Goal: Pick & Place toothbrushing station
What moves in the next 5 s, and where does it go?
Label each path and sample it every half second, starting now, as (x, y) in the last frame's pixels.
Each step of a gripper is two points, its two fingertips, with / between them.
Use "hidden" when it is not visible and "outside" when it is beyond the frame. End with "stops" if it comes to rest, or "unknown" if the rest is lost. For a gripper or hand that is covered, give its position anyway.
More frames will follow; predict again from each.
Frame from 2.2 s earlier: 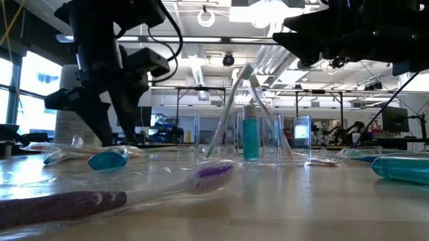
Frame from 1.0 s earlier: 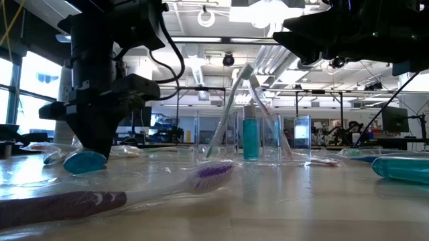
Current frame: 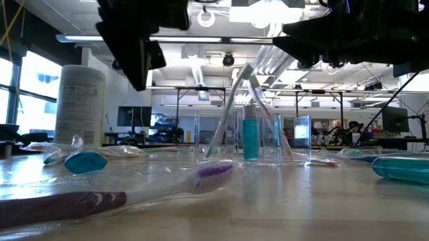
small teal mouthwash bottle: (86, 161) (86, 161) (86, 161) (86, 161) (86, 161) (89, 160) (95, 159) (152, 70) (190, 5) hidden hidden
robot's left gripper: (142, 89)/(140, 88) (155, 96)/(154, 95) (165, 97)/(158, 85) (119, 101)/(88, 92) (111, 126)/(75, 126) (94, 167)/(51, 173) (94, 170)/(78, 174) (139, 94)/(133, 95) outside outside outside
robot's right gripper: (282, 29)/(273, 41) (283, 29)/(273, 41) (284, 29)/(273, 41) (284, 30)/(273, 42) (284, 30)/(273, 42) (284, 30)/(273, 43) (284, 31)/(273, 43) (284, 30)/(273, 43) (293, 14)/(279, 28) outside outside

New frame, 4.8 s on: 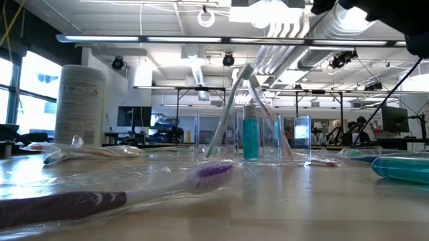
small teal mouthwash bottle: hidden hidden hidden hidden hidden hidden hidden hidden (257, 17) (260, 14) (258, 43)
robot's left gripper: outside outside outside outside outside outside outside outside outside outside (161, 5)/outside
robot's right gripper: outside outside outside outside outside outside outside (281, 14)/(280, 9) (266, 40)/(263, 31) (273, 23)/(268, 13) (266, 36)/(259, 28)

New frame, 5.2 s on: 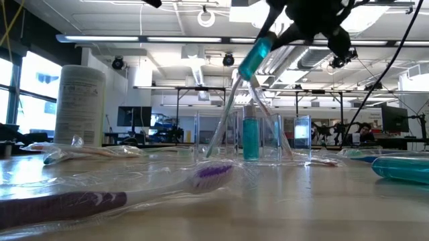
small teal mouthwash bottle: (257, 56) (268, 66) (257, 60) (256, 75) (263, 88) (269, 100) (271, 109) (268, 119) (268, 120) (264, 133) (263, 134)
small teal mouthwash bottle: (250, 134) (250, 134) (250, 134) (250, 134) (250, 134) (255, 134) stops
clear plastic organizer: (253, 138) (253, 138) (253, 138) (253, 138) (253, 138) (257, 138) (261, 138) stops
wrapped green toothbrush: (227, 111) (227, 111) (227, 111) (227, 111) (227, 111) (231, 111) (235, 112) stops
wrapped orange toothbrush: (269, 116) (269, 116) (269, 116) (269, 116) (269, 116) (274, 116) (278, 117) stops
wrapped orange toothbrush: (310, 158) (310, 158) (310, 158) (310, 158) (310, 158) (316, 158) (320, 159) stops
robot's left gripper: (161, 7)/outside (161, 8)/outside (159, 8)/outside (157, 10)/outside (157, 11)/outside (158, 14)/(155, 1) stops
robot's right gripper: (266, 50)/(259, 43) (275, 55)/(267, 50) (266, 50)/(257, 45) (264, 63)/(255, 59) (272, 75)/(262, 72) (277, 86)/(267, 84) (278, 96)/(268, 94) (275, 104)/(265, 103) (276, 105)/(264, 104) (278, 107)/(263, 105) (269, 97)/(256, 92)

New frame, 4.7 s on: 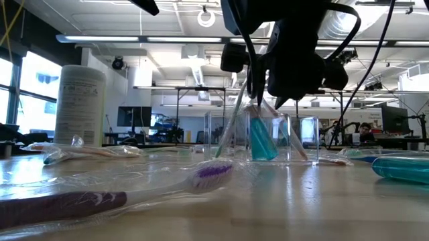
wrapped green toothbrush: (382, 153) (382, 153) (382, 153) (382, 153) (382, 153) (382, 153) (382, 153) (382, 153) (389, 139) (377, 110) (338, 60)
robot's left gripper: (158, 14)/(156, 1) (158, 14)/(156, 1) (158, 14)/(155, 0) (157, 15)/(154, 2) (153, 17)/(149, 6) (161, 28)/(156, 20) (163, 36)/(158, 30) (163, 49)/(155, 45) (179, 44)/(166, 44) (213, 15)/(198, 13) (241, 29)/(240, 25)
robot's right gripper: (275, 105)/(261, 102) (269, 93)/(255, 87) (276, 34)/(269, 22) (351, 20)/(347, 22) (376, 75)/(377, 77) (372, 130)/(375, 129) (368, 152)/(370, 149) (366, 168)/(367, 165) (376, 147)/(376, 147) (339, 97)/(339, 97) outside

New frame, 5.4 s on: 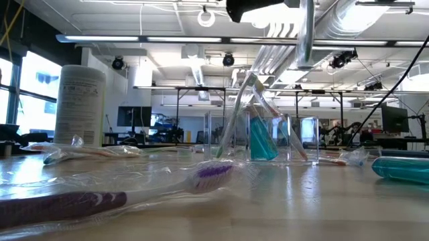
wrapped green toothbrush: (306, 20) (295, 20) (288, 24) (280, 34) (246, 30) (222, 38) (220, 60) (225, 76) (223, 92) (217, 103) (215, 106)
robot's left gripper: outside outside (294, 9)/outside (292, 10)/(293, 8) (259, 9)/(259, 7) (236, 23)/(236, 21) (226, 48)/(226, 46) (233, 67)/(233, 65) (230, 87)/(230, 85) (224, 98)/(224, 96) (222, 101)/(223, 98)
robot's right gripper: outside outside outside outside outside outside outside outside/(306, 3) outside/(307, 7) stops

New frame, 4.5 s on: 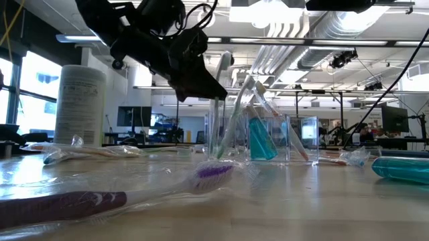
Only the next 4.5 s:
wrapped green toothbrush: (217, 103) (215, 106) (223, 110) (227, 112) stops
robot's left gripper: (224, 98)/(224, 96) (222, 101)/(223, 98) (220, 103)/(224, 94) (184, 57)/(175, 37) (17, 69)/outside outside outside outside outside outside
robot's right gripper: outside/(307, 7) outside/(308, 8) (340, 2)/(321, 21) (346, 6)/(324, 25) (329, 21)/(311, 30) (304, 28)/(287, 37) (301, 22)/(283, 35) stops

